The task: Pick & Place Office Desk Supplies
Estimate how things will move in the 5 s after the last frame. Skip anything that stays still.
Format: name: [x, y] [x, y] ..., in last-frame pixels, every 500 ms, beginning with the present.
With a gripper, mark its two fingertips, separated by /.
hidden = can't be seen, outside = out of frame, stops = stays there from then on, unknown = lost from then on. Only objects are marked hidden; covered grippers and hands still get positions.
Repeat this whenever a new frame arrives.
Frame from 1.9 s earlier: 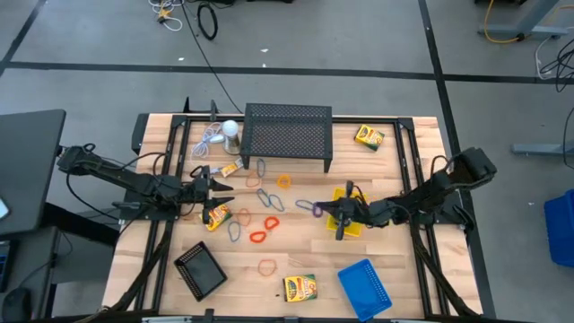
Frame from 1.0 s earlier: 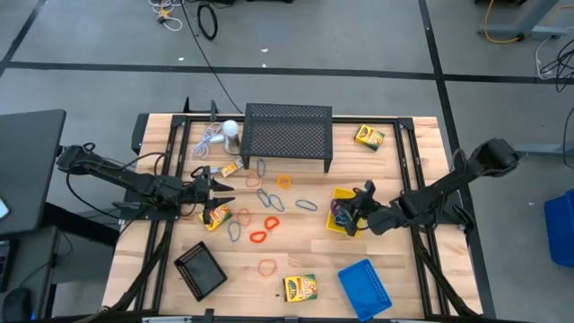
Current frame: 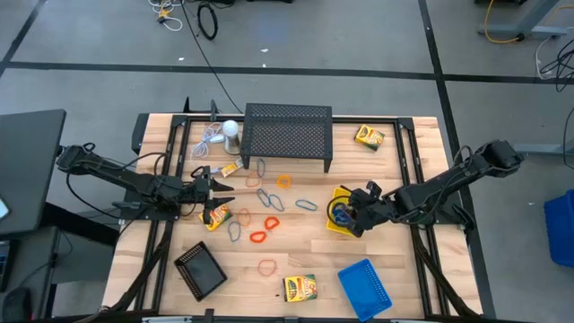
red hair tie: [272, 223] [272, 223] [272, 223] [272, 223] [272, 223] [272, 223] [272, 223] [272, 224] [270, 228] [264, 236] [250, 241]
robot's right gripper: [345, 211]/[348, 204] [328, 213]/[330, 204] [316, 209]/[318, 198] [293, 220]/[292, 209] [286, 229]/[282, 214] [280, 232]/[275, 220] [278, 233]/[272, 222] [277, 233]/[272, 223] [277, 233]/[277, 233] [270, 242]/[270, 242] [254, 245]/[254, 245]

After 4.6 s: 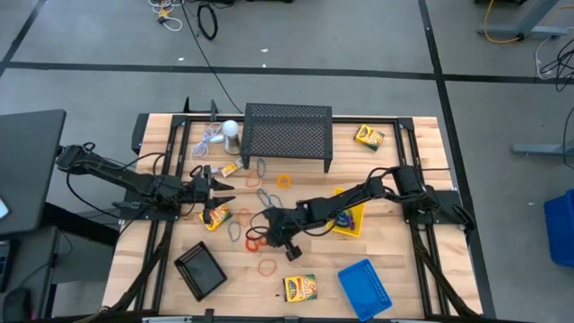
red hair tie: [262, 239] [248, 241] [254, 223] [287, 200] [329, 197] [336, 204] [341, 210] [343, 213] [346, 217] stops
robot's left gripper: [235, 189]/[235, 197] [235, 189]/[235, 197] [235, 189]/[235, 197] [235, 189]/[235, 197] [235, 189]/[235, 197] [235, 189]/[235, 198] [235, 189]/[235, 198] [235, 189]/[235, 198] [235, 189]/[235, 198] [237, 196]/[237, 204] [249, 219]/[246, 228]
robot's right gripper: [267, 243]/[267, 243] [250, 245]/[250, 245] [257, 226]/[257, 226] [290, 206]/[290, 206] [328, 202]/[328, 202] [335, 210]/[335, 210] [343, 217]/[344, 215] [336, 222]/[340, 211] [312, 217]/[313, 204] [299, 220]/[298, 208] [301, 221]/[299, 209]

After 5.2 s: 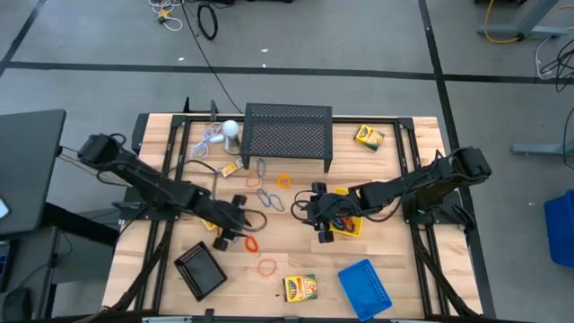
red hair tie: [251, 244] [251, 244] [251, 244] [251, 244] hidden hidden [266, 236] [270, 222] [267, 212] [268, 208] [269, 205]
robot's left gripper: [252, 227]/[248, 237] [248, 240]/[241, 252] [253, 243]/[246, 254] [253, 243]/[248, 251] [252, 244]/[252, 245] [261, 243]/[261, 243] [270, 236]/[270, 236] [269, 222]/[269, 223] [266, 213]/[266, 213] [268, 205]/[268, 205] [269, 202]/[269, 203]
robot's right gripper: [302, 222]/[301, 210] [305, 224]/[304, 212] [305, 224]/[303, 212] [304, 224]/[303, 212] [304, 224]/[303, 212] [304, 224]/[302, 212] [298, 229]/[295, 218] [289, 229]/[286, 216] [277, 214]/[275, 198] [277, 215]/[274, 199] [275, 211]/[272, 195]

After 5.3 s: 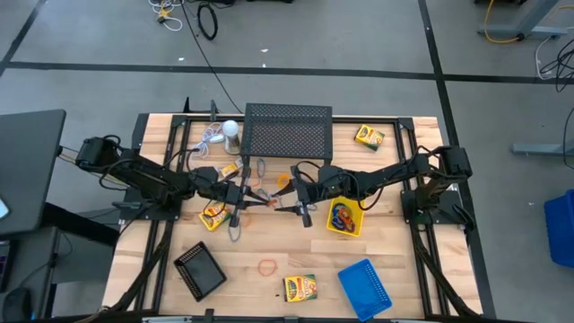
red hair tie: [270, 203] [270, 203] [271, 204] [271, 205] [273, 205] [282, 207] [293, 208] hidden hidden [345, 216] [347, 218]
robot's left gripper: [269, 202]/[269, 203] [269, 203]/[269, 203] [269, 203]/[269, 203] [269, 202]/[268, 208] [266, 197]/[261, 214] [250, 188]/[247, 205] [249, 185]/[246, 201] [249, 184]/[247, 201] [255, 186]/[252, 203] [262, 189]/[260, 205] [276, 187]/[274, 203]
robot's right gripper: [274, 210]/[271, 197] [267, 210]/[265, 200] [268, 207]/[268, 206] [269, 208]/[269, 207] [270, 209]/[270, 207] [275, 213]/[275, 212] [308, 208]/[308, 207] [333, 205]/[333, 204] [345, 207]/[345, 204] [343, 209]/[344, 200] [327, 207]/[327, 196]

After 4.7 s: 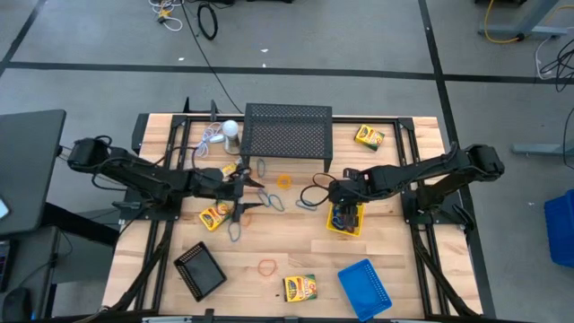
orange hair tie: [284, 181] [284, 181] hidden [284, 181] hidden hidden [289, 203] [288, 207] [284, 214] [280, 220] [280, 220]
robot's left gripper: [266, 187]/[264, 203] [280, 184]/[278, 199] [284, 180]/[282, 194] [283, 179]/[281, 191] [283, 186]/[281, 192] [284, 198]/[284, 198] [288, 205]/[288, 206] [285, 215]/[285, 215] [279, 225]/[279, 225] stops
robot's right gripper: [338, 207]/[339, 196] [327, 209]/[326, 198] [330, 214]/[329, 202] [331, 214]/[329, 202] [330, 214]/[329, 202] [329, 214]/[328, 202] [324, 217]/[322, 205] [319, 225]/[317, 212] [310, 219]/[309, 207] [297, 219]/[295, 204] [290, 226]/[288, 210]

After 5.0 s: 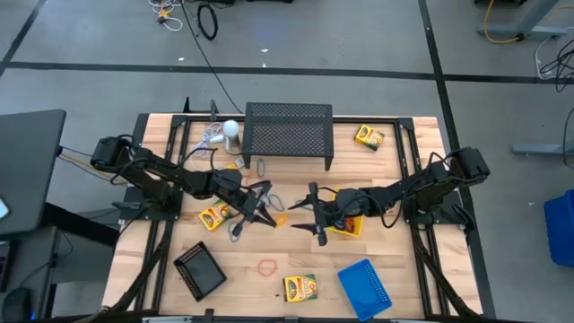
orange hair tie: [280, 220] [281, 218] [281, 219] [282, 220] [282, 221] [283, 223] [294, 224] [299, 228] hidden hidden hidden
robot's left gripper: [277, 224]/[277, 225] [278, 223]/[277, 223] [277, 223]/[277, 223] [278, 222]/[277, 223] [280, 203]/[277, 213] [264, 186]/[260, 205] [252, 185]/[249, 203] [241, 180]/[241, 197] stops
robot's right gripper: [290, 226]/[288, 210] [282, 231]/[279, 215] [280, 226]/[279, 216] [281, 222]/[281, 221] [281, 224]/[281, 222] [283, 225]/[283, 223] [294, 226]/[294, 225] [299, 229]/[299, 228] [334, 213]/[334, 212] [345, 211]/[345, 210] [346, 216]/[347, 206]

